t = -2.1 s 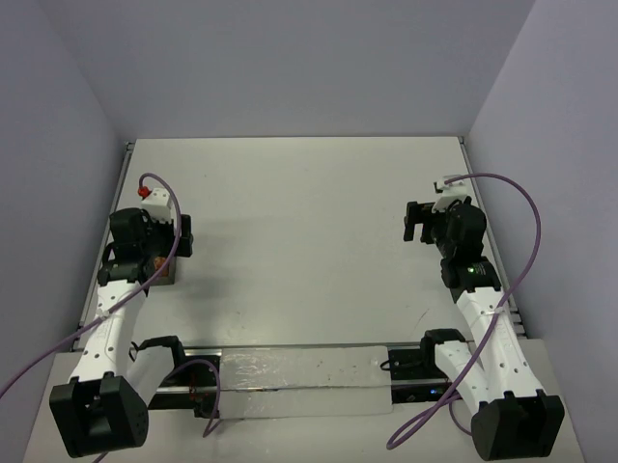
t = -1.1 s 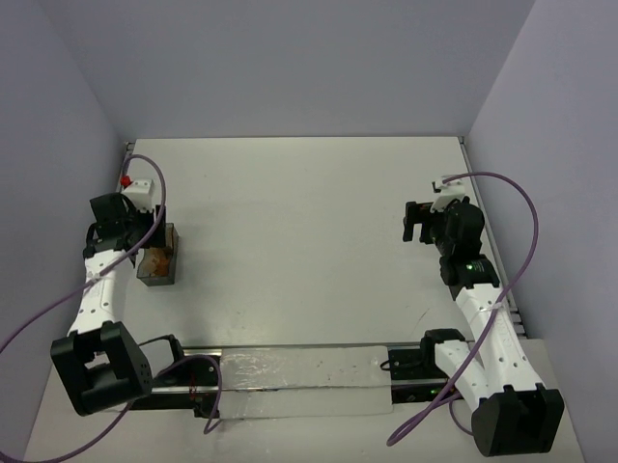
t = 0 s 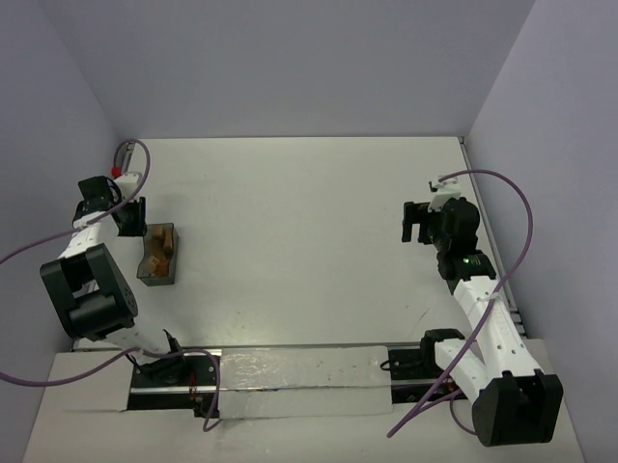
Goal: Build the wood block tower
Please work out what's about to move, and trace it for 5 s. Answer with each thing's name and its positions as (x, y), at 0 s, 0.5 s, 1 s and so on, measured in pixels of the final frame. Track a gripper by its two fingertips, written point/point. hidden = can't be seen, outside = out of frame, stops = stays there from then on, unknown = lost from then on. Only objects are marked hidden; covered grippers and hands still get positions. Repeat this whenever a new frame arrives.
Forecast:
smoky transparent plastic bin: (158, 254) (157, 253) (155, 249) (173, 235) (202, 227) (218, 222) (232, 218) (237, 215) (241, 212) (234, 212) (222, 213)
flat brown wood plank: (168, 241) (166, 241) (164, 238) (180, 228) (207, 223) hidden (244, 220) (250, 218) (252, 215) (254, 220) (254, 226)
light wood cube: (157, 234) (156, 234) (155, 231) (166, 222) hidden hidden hidden hidden hidden hidden hidden
light wood cube: (156, 244) (155, 244) (153, 241) (161, 232) hidden hidden hidden hidden hidden hidden hidden
brown rectangular wood block: (159, 254) (158, 253) (157, 250) (177, 240) (201, 234) hidden hidden hidden hidden hidden hidden
wood cube with dark marking: (152, 264) (150, 264) (148, 259) (165, 246) (188, 237) hidden hidden hidden hidden hidden hidden
red-brown triangular block: (162, 267) (159, 267) (156, 264) (177, 252) (203, 244) (213, 248) hidden hidden hidden hidden hidden
robot's left gripper: (135, 229)/(147, 230) (141, 233)/(147, 234) (146, 231)/(146, 231) (165, 202)/(165, 202) (204, 198)/(204, 198) (223, 195)/(223, 195) (253, 199)/(253, 199) (259, 197)/(259, 197) (263, 195)/(263, 195) (263, 194)/(263, 194) (239, 177)/(239, 177)

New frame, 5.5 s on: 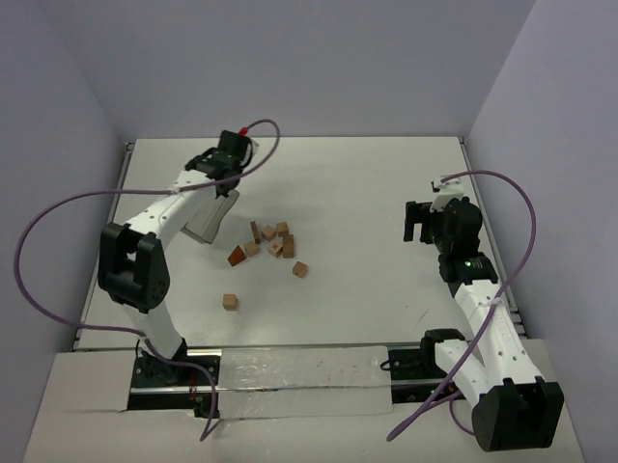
smoky transparent plastic bin: (210, 214) (177, 221) (143, 229) (134, 229) stops
robot's left gripper: (209, 184)/(209, 184) (123, 203)/(123, 203) (129, 210)/(129, 210) (123, 211)/(130, 211) (105, 187)/(135, 187) (170, 170)/(200, 184) (239, 202)/(255, 223) (260, 211)/(271, 230) (266, 217)/(273, 231) (268, 221)/(272, 230) (267, 225)/(271, 233)
robot's right gripper: (406, 220)/(440, 217) (405, 221)/(438, 217) (404, 223)/(437, 219) (403, 224)/(436, 220) (403, 224)/(436, 220) (400, 222)/(433, 218) (397, 224)/(429, 219) stops

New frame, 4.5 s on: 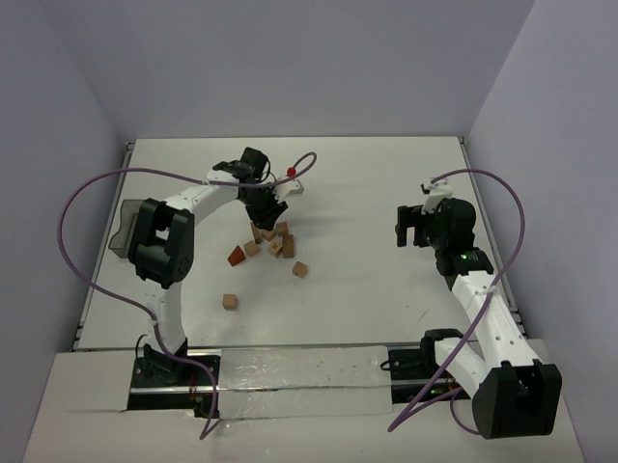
light wood cube: (268, 232) (269, 234) (269, 235) (269, 235) (269, 233) (273, 232) (278, 231) (281, 228) (282, 226) stops
light wood cube: (282, 229) (282, 229) (282, 229) (282, 229) (282, 229) (283, 229) (287, 227) (290, 225) (291, 224) stops
robot's left gripper: (268, 220)/(272, 230) (267, 225)/(271, 233) (266, 226)/(271, 236) (266, 227)/(272, 236) (264, 229)/(270, 238) (266, 229)/(271, 235) (275, 229)/(279, 236) (279, 222)/(283, 231) (280, 219)/(283, 228) (282, 220)/(284, 228) (285, 219)/(288, 227)

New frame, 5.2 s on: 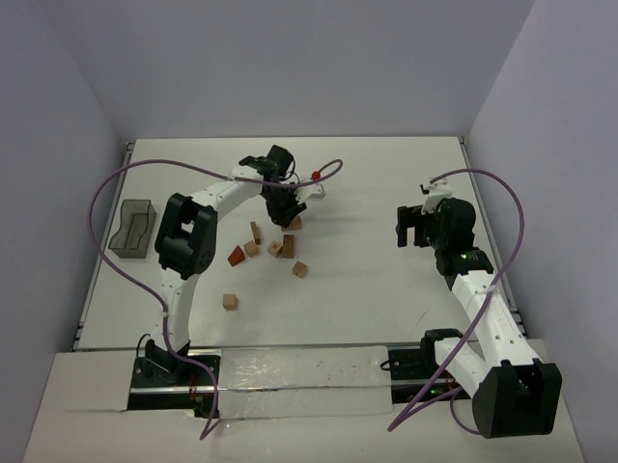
robot's left gripper: (286, 219)/(288, 227) (287, 220)/(289, 228) (289, 217)/(291, 228) (291, 216)/(293, 228) (293, 199)/(298, 224) (280, 203)/(284, 231) (267, 211)/(273, 236) (257, 199)/(264, 224) (254, 208)/(259, 232) (253, 215)/(258, 238) (253, 221)/(258, 241)

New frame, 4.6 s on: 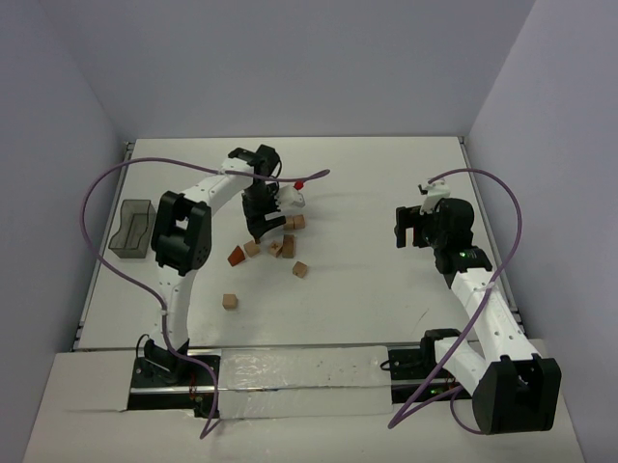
flat brown wood plank: (255, 232) hidden hidden (272, 211) (275, 250) (288, 281) (290, 290) (291, 290) hidden hidden hidden
robot's left gripper: (253, 216)/(258, 239) (253, 222)/(258, 240) (255, 224)/(259, 240) (273, 204)/(275, 222) (280, 240)/(272, 261) (296, 273)/(281, 295) (300, 279)/(285, 301) (301, 280)/(286, 301) (302, 281)/(286, 301) (293, 260)/(275, 291) (222, 206)/(231, 236)
robot's right gripper: (395, 229)/(427, 223) (395, 229)/(427, 223) (395, 228)/(427, 222) (392, 209)/(422, 187) (345, 249)/(343, 211) (313, 289)/(297, 258) (305, 299)/(288, 275) (300, 298)/(285, 280) (298, 296)/(287, 285) (301, 294)/(291, 283) (316, 243)/(312, 231)

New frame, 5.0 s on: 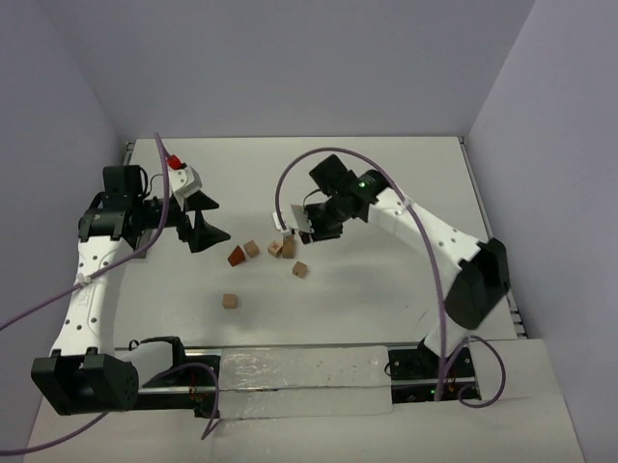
robot's left gripper: (219, 206)/(231, 234) (208, 207)/(228, 226) (208, 205)/(228, 221) stops
robot's right gripper: (315, 240)/(311, 228) (299, 219)/(296, 209) (296, 219)/(293, 209) stops

